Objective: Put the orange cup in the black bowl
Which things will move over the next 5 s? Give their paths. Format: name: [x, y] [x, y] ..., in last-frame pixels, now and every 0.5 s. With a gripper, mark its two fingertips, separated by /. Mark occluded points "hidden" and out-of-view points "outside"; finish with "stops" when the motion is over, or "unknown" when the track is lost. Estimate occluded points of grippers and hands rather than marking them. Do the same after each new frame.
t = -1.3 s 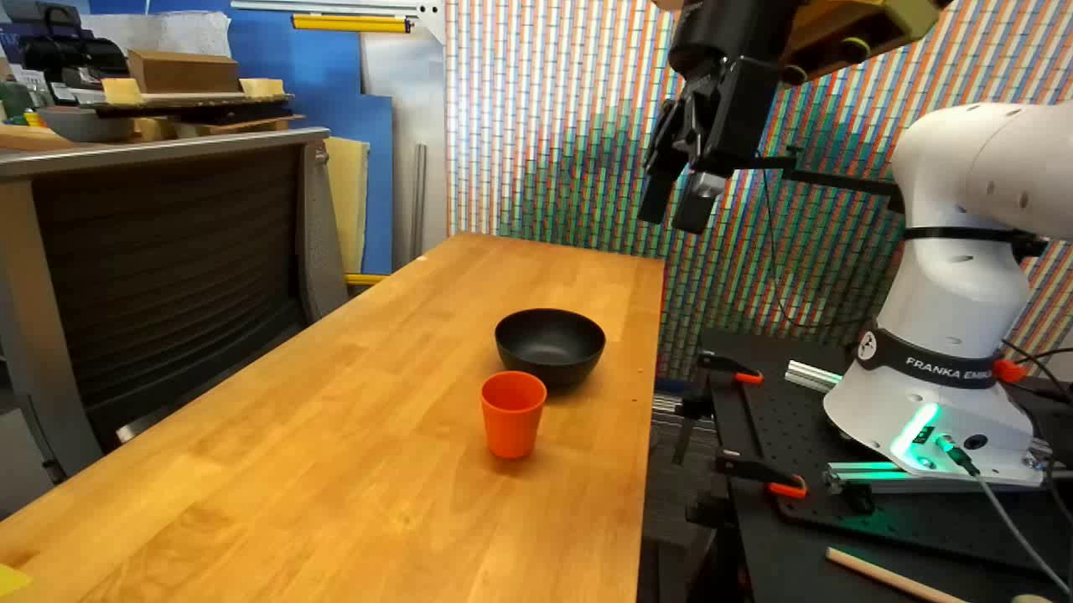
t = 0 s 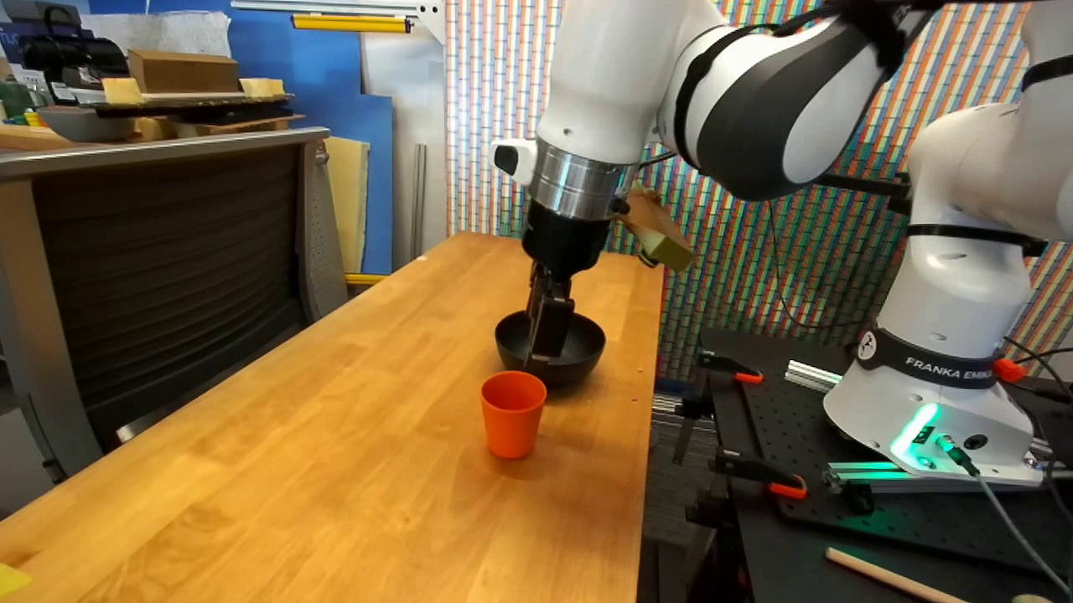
orange cup: [513, 414] [513, 414] [513, 415] [517, 423] [521, 364] [535, 268] [567, 274] [566, 343] [543, 362] [539, 375] [547, 368]
black bowl: [550, 347] [550, 347] [550, 347] [550, 347] [550, 347] [550, 347] [551, 347] [556, 351] [562, 372] [553, 375] [550, 377]
gripper: [532, 319]/[533, 369] [504, 342]/[500, 394] [505, 358]/[499, 402] [522, 410]/[520, 425] [517, 389]/[517, 391] [533, 240]/[532, 242] [592, 279]/[591, 280] [578, 357]/[576, 359] [556, 376]/[546, 385] [550, 365]/[528, 392] [546, 290]/[531, 324]

